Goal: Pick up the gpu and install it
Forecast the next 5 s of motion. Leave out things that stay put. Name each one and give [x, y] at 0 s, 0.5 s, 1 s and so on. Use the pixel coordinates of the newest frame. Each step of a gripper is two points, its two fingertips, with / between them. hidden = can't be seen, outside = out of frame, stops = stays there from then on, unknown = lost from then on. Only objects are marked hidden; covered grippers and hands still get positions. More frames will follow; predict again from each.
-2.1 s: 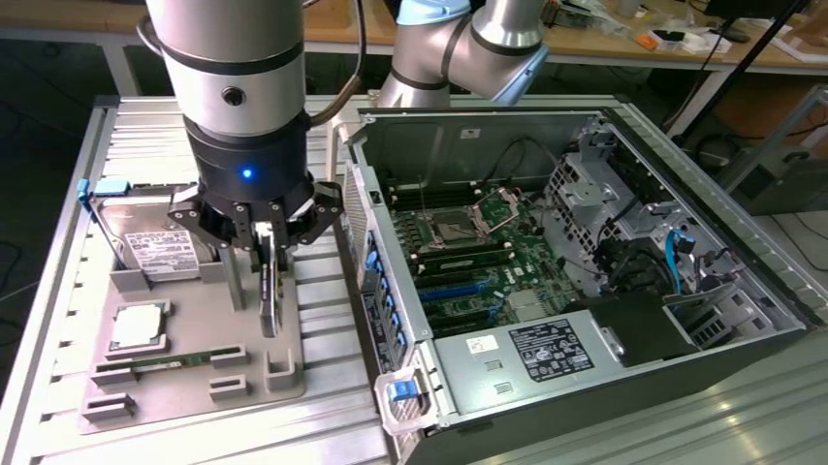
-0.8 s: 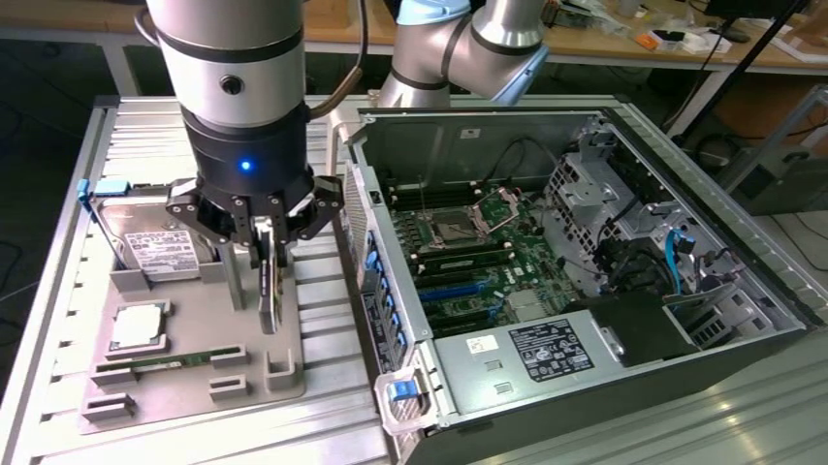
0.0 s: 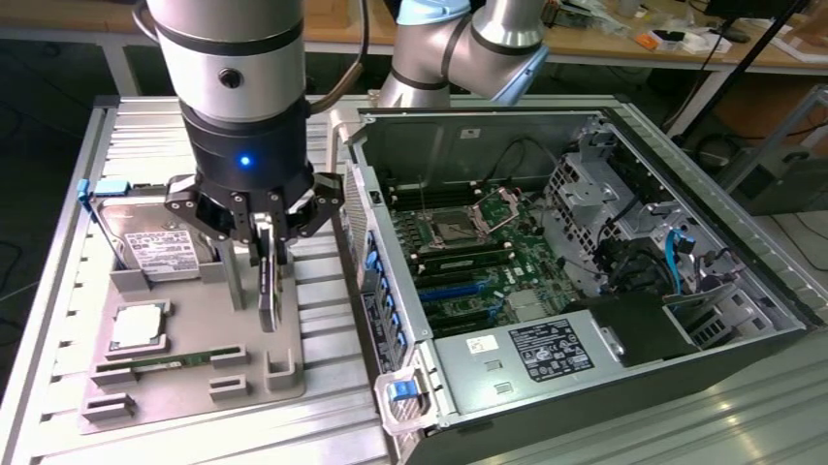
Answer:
graphics card: [269, 283] [269, 281] [268, 280] [268, 278] [268, 276] [268, 275] [268, 272] [267, 270] stops
gripper: [279, 256]/[260, 258] [279, 255]/[260, 256] [279, 253]/[260, 255] [279, 252]/[259, 253] [278, 250]/[259, 251] [278, 248]/[259, 249] [278, 246]/[259, 247] [278, 245]/[258, 246] stops

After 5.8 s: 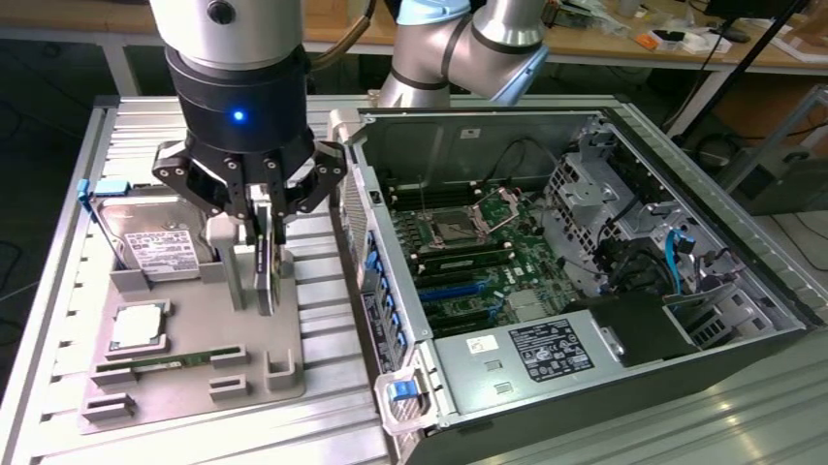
graphics card: [265, 260] [265, 257] [265, 254] [264, 242] [261, 225] [261, 221] [261, 217] stops
gripper: [277, 236]/[257, 237] [277, 234]/[257, 235] [277, 231]/[256, 232] [276, 227]/[256, 228] [275, 213]/[253, 214] [274, 199]/[251, 200] [273, 196]/[250, 197] stops

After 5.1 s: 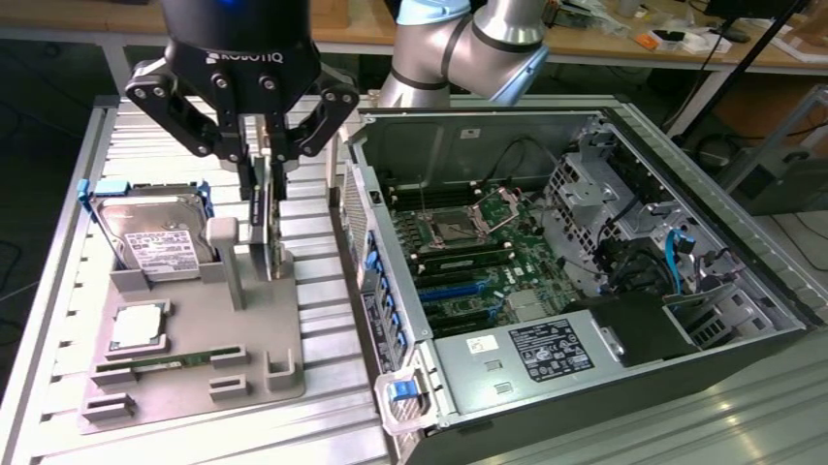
graphics card: [263, 211] [264, 211] [266, 211] [268, 211] [270, 211] [273, 211] [275, 211] [278, 211] stops
gripper: [276, 191]/[253, 191] [278, 191]/[255, 191] [279, 190]/[256, 191] [281, 190]/[258, 191] [283, 190]/[259, 191] [285, 190]/[262, 191] [287, 190]/[264, 190] [290, 190]/[267, 190] stops

